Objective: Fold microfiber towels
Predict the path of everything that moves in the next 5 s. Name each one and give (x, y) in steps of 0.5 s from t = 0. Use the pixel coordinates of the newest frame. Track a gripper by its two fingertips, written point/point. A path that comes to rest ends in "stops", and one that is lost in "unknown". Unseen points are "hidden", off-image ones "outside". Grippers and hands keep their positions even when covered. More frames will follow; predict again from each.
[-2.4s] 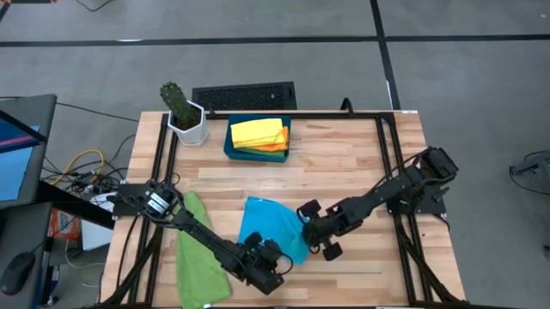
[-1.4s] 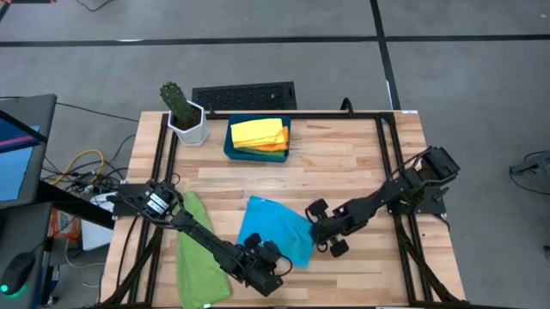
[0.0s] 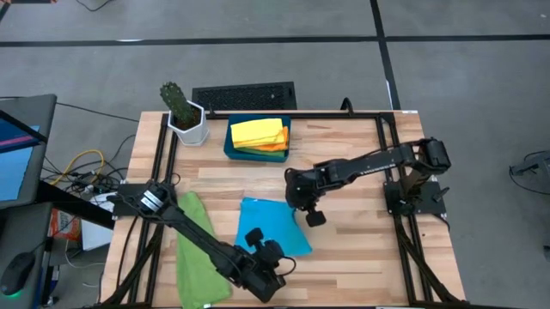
blue microfiber towel: (272, 228) (272, 226) (272, 223) (274, 218) (276, 213) (277, 211) (276, 212) (275, 213) stops
robot's left gripper: (282, 253)/(282, 253) (273, 246)/(273, 246) (273, 246)/(273, 246) (273, 246)/(273, 246) (271, 247)/(271, 247) (276, 236)/(276, 236) (282, 231)/(282, 231) (281, 231)/(281, 231) (273, 237)/(273, 237) (287, 225)/(287, 225) (297, 235)/(297, 235)
robot's right gripper: (296, 210)/(296, 210) (293, 215)/(293, 214) (290, 207)/(290, 203) (283, 193)/(283, 185) (300, 189)/(301, 180) (317, 209)/(320, 202) (315, 219)/(319, 213) (314, 219)/(314, 218) (302, 222)/(302, 221) stops

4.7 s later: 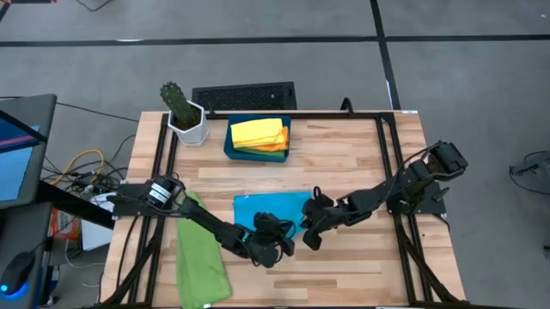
blue microfiber towel: (273, 215) (273, 217) (273, 220) (272, 223) (268, 225) (264, 226) stops
robot's left gripper: (293, 224)/(293, 224) (295, 239)/(295, 239) (297, 244)/(297, 244) (268, 239)/(268, 239) (266, 242)/(266, 242) (267, 242)/(267, 242) (267, 241)/(267, 241) (268, 239)/(268, 239) (269, 236)/(269, 236) (267, 224)/(267, 224) (270, 229)/(270, 229)
robot's right gripper: (301, 225)/(301, 225) (302, 226)/(302, 225) (300, 227)/(300, 226) (296, 236)/(296, 235) (289, 248)/(289, 247) (279, 244)/(279, 243) (279, 248)/(279, 245) (278, 252)/(278, 245) (278, 254)/(278, 245) (296, 217)/(297, 211) (287, 215)/(288, 211)

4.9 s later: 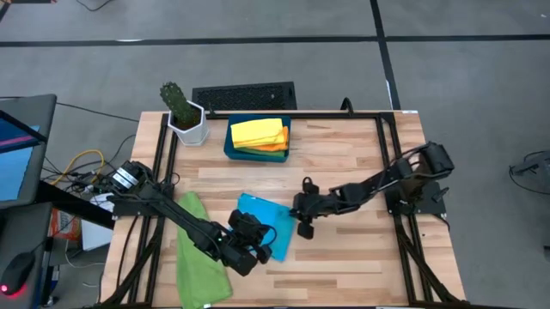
robot's left gripper: (269, 228)/(269, 228) (280, 238)/(280, 238) (277, 249)/(277, 249) (264, 249)/(264, 249) (261, 248)/(261, 248) (270, 245)/(270, 245) (280, 253)/(280, 253) (275, 260)/(275, 260) (279, 260)/(279, 260) (246, 247)/(246, 247) (237, 252)/(237, 252)
robot's right gripper: (291, 215)/(291, 211) (281, 211)/(282, 207) (280, 211)/(281, 208) (278, 207)/(279, 203) (278, 226)/(278, 222) (277, 230)/(278, 225) (277, 230)/(277, 225) (273, 219)/(273, 215) (273, 218)/(273, 214) (271, 242)/(270, 238) (263, 257)/(263, 252)

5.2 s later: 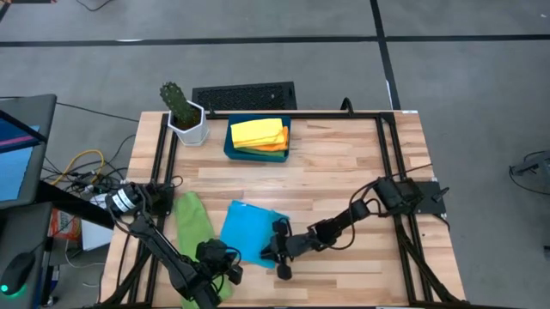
blue microfiber towel: (253, 234) (255, 238) (258, 238) (259, 238) (255, 240) (254, 240) (259, 236) (266, 231) (272, 225) stops
robot's left gripper: (236, 253)/(236, 253) (236, 253)/(236, 253) (231, 251)/(231, 251) (230, 258)/(230, 258) (228, 261)/(228, 261) (224, 257)/(224, 257) (231, 256)/(231, 256) (258, 235)/(258, 235) (246, 228)/(246, 229) (233, 232)/(244, 234) (238, 231)/(245, 233)
robot's right gripper: (264, 261)/(263, 256) (260, 263)/(259, 258) (260, 260)/(260, 255) (265, 261)/(265, 255) (270, 266)/(269, 260) (271, 268)/(271, 263) (274, 241)/(275, 236) (287, 226)/(288, 222) stops

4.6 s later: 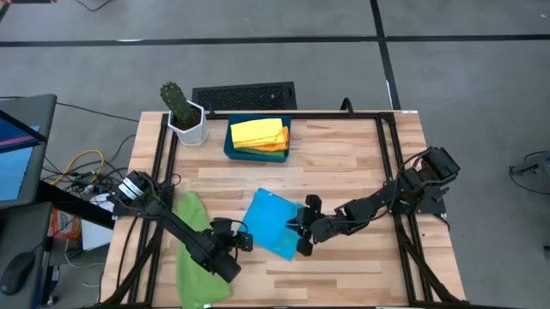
blue microfiber towel: (273, 224) (274, 224) (278, 224) (285, 225) (290, 230) (288, 234) (288, 236) (290, 237) (294, 240) (297, 240) (298, 233)
robot's left gripper: (233, 232)/(244, 233) (241, 231)/(245, 232) (250, 231)/(251, 231) (279, 236)/(279, 236) (287, 251)/(287, 251) (294, 252)/(294, 252) (297, 259)/(297, 259) (305, 261)/(306, 261) (315, 249)/(320, 256) (297, 227)/(299, 236) (289, 228)/(290, 231)
robot's right gripper: (286, 226)/(287, 222) (287, 227)/(288, 223) (300, 229)/(301, 225) (311, 233)/(313, 228) (308, 236)/(310, 232) (303, 236)/(305, 233) (302, 236)/(304, 232) (303, 234)/(305, 230) (312, 231)/(313, 227) (311, 259)/(312, 254) (307, 242)/(309, 240)

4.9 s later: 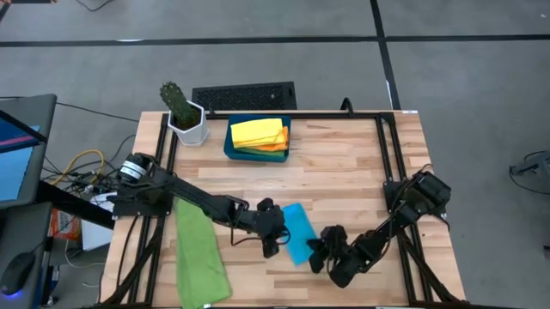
blue microfiber towel: (298, 233) (299, 232) (300, 233) (301, 236) (302, 236) (302, 236) (302, 241) (303, 245) (303, 245) (303, 245) (308, 247)
robot's left gripper: (288, 232)/(288, 235) (292, 216)/(292, 218) (293, 208)/(293, 210) (296, 223)/(296, 225) (303, 219)/(303, 220) (300, 208)/(300, 210) (304, 215)/(304, 215) (300, 209)/(300, 209) (289, 185)/(289, 185) (289, 193)/(289, 193) (284, 198)/(284, 198)
robot's right gripper: (307, 242)/(309, 240) (307, 242)/(309, 241) (313, 245)/(314, 243) (308, 246)/(309, 244) (301, 259)/(302, 257) (304, 261)/(305, 259) (302, 266)/(303, 264) (317, 263)/(318, 261) (346, 263)/(349, 260) (324, 258)/(336, 251) (325, 264)/(336, 257)

